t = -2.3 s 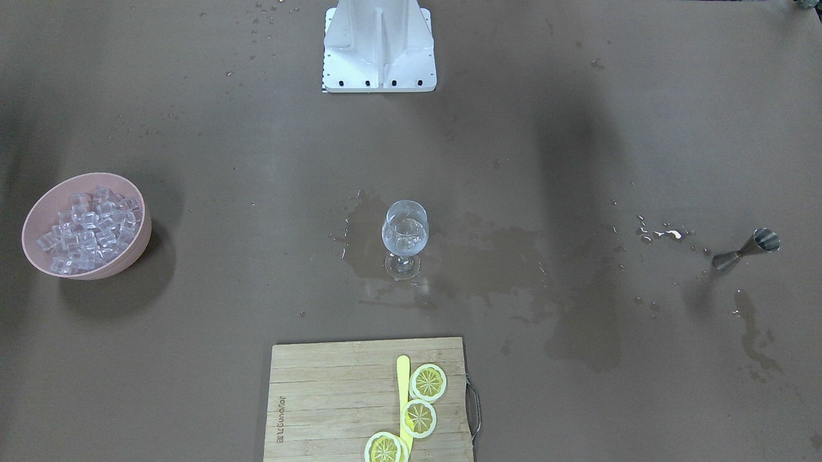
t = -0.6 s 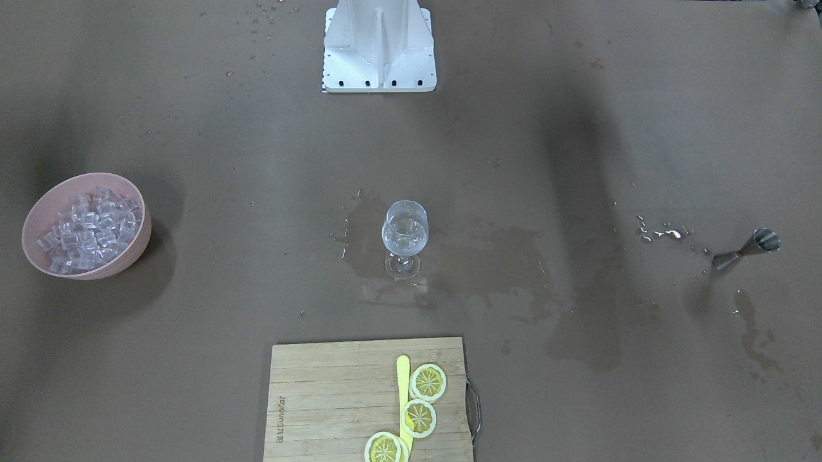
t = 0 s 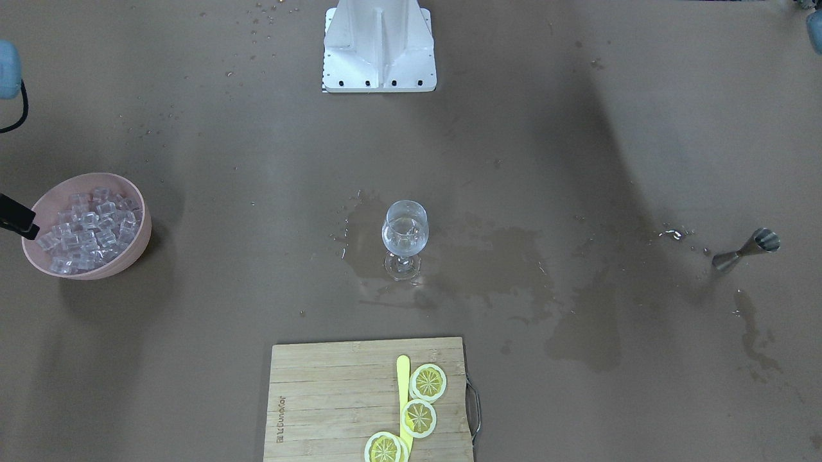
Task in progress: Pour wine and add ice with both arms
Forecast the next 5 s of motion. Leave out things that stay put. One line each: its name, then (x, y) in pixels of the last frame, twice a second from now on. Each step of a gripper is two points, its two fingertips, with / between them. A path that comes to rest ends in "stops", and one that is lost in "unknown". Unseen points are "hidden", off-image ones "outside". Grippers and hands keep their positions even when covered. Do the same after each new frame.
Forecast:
robot's left gripper: outside outside/(809, 168) outside/(779, 184) (792, 203)/(748, 197) (764, 216)/(721, 211) (762, 237)/(719, 232) (764, 244)/(721, 239) (769, 244)/(726, 239) (752, 248)/(708, 243) (757, 250)/(713, 246) (762, 256)/(717, 254)
robot's right gripper: (35, 234)/outside (75, 239)/(19, 233) (86, 233)/(34, 227) (101, 222)/(51, 215) (109, 214)/(66, 208) (111, 212)/(68, 206) (115, 213)/(72, 208) (116, 213)/(78, 208) (107, 215)/(81, 211) (102, 216)/(84, 214) (97, 218)/(80, 215)

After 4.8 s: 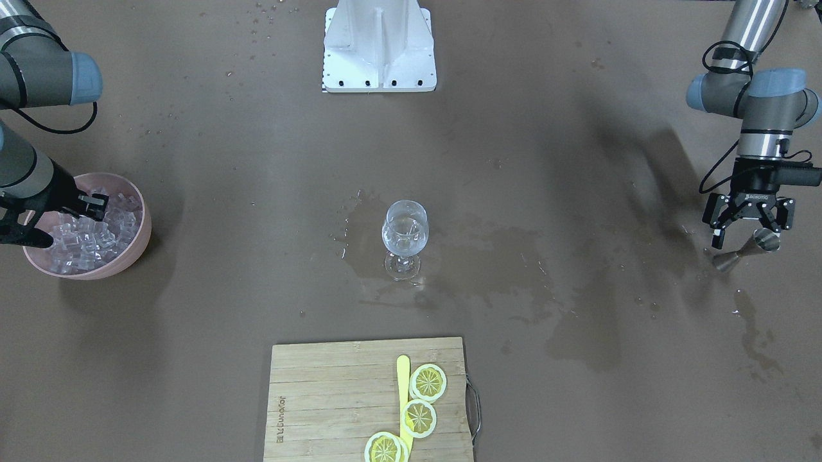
steel jigger: (745, 250) (745, 250) (745, 250) (744, 251) (740, 253) (735, 256) (727, 258) (690, 264) (623, 259) (563, 246) (520, 231)
clear ice cube: (104, 209) (93, 211) (80, 214) (64, 217) (49, 219) (33, 221) (18, 223) (8, 222) hidden hidden hidden
robot's left gripper: (762, 252)/(717, 250) (760, 259)/(718, 257) (755, 262)/(721, 260) (749, 264)/(726, 262) (746, 264)/(728, 263) (742, 264)/(731, 263) (725, 272)/(715, 271) (687, 282)/(675, 281) (626, 276)/(614, 273) (531, 260)/(520, 255) (497, 245)/(485, 239)
robot's right gripper: (100, 217)/(83, 214) (90, 219)/(73, 217) (75, 223)/(57, 220) (62, 227)/(44, 223) (43, 237)/(24, 234) (28, 241)/(9, 238) (17, 233)/outside (9, 231)/outside outside outside outside

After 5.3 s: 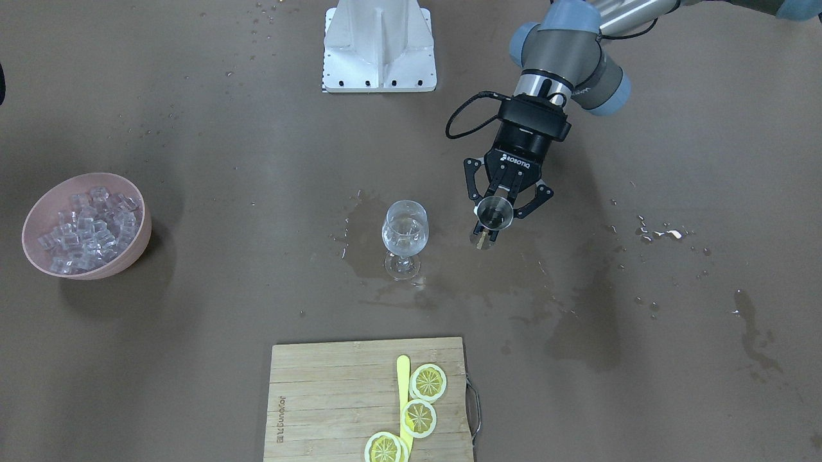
steel jigger: (491, 221) (461, 213) (458, 215) (460, 218) stops
robot's left gripper: (489, 242)/(476, 237) (463, 235)/(451, 230) (460, 236)/(449, 232) (467, 239)/(457, 236) (467, 241)/(458, 238) (470, 246)/(462, 243) (466, 245)/(458, 243) (461, 240)/(454, 238) (461, 240)/(455, 239) (461, 240)/(456, 240) (468, 242)/(464, 242)
robot's right gripper: outside outside outside outside outside outside outside outside (8, 214)/outside (14, 215)/outside (20, 214)/outside

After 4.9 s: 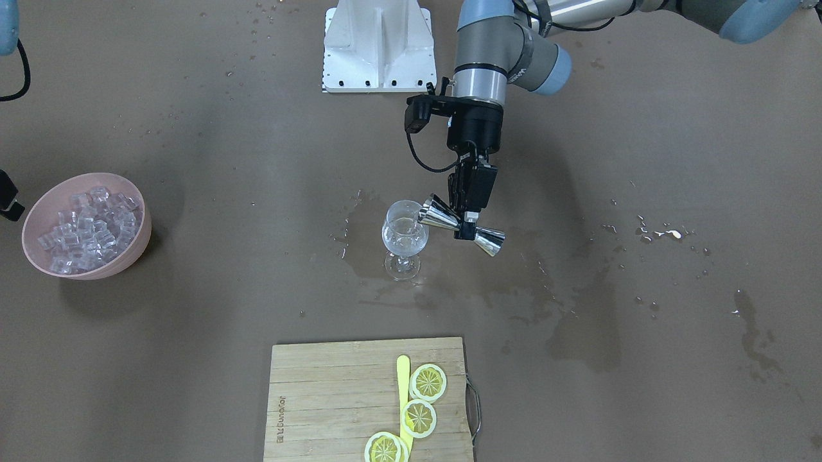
steel jigger: (460, 225) (457, 221) (453, 217) (450, 213) (443, 202) (472, 209) (539, 234) (605, 260) (666, 256) (727, 251) (761, 248)
clear ice cube: (19, 205) (42, 207) (65, 208) (88, 209) (116, 220) (169, 226) (248, 226) (327, 226) hidden hidden hidden
robot's left gripper: (467, 242)/(462, 242) (469, 239)/(466, 240) (464, 235)/(463, 237) (455, 229)/(456, 231) (449, 223)/(449, 225) (447, 214)/(442, 216) (513, 245)/(502, 243) (607, 284)/(593, 280) (700, 292)/(685, 289) (750, 277)/(736, 274) (761, 263)/(749, 260)
robot's right gripper: (19, 214)/outside (33, 214)/(11, 211) (54, 214)/(32, 212) (90, 218)/(67, 216) (115, 233)/(92, 232) (147, 249)/(124, 249) (219, 252)/(195, 252) (313, 246)/(289, 248) (385, 239)/(363, 241) (409, 229)/(388, 232) (413, 226)/(393, 228)

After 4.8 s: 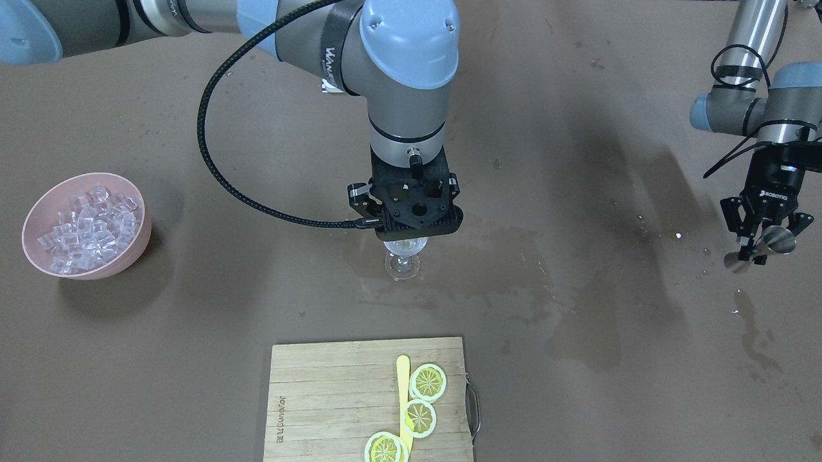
steel jigger: (762, 248) (760, 248) (756, 248) (748, 248) (739, 249) (734, 248) stops
robot's left gripper: (758, 265)/(745, 262) (763, 262)/(750, 260) (748, 262)/(736, 260) (737, 262)/(726, 260) (732, 261)/(721, 259) (733, 261)/(719, 258) (742, 260)/(710, 252) (748, 239)/(704, 225) (782, 211)/(740, 197) outside/(810, 204) outside
robot's right gripper: (412, 227)/(392, 230) (413, 224)/(393, 227) (421, 220)/(402, 223) (416, 221)/(397, 224) (429, 217)/(387, 222) (406, 230)/(349, 235) (246, 260)/(179, 270) (39, 258)/outside outside outside outside

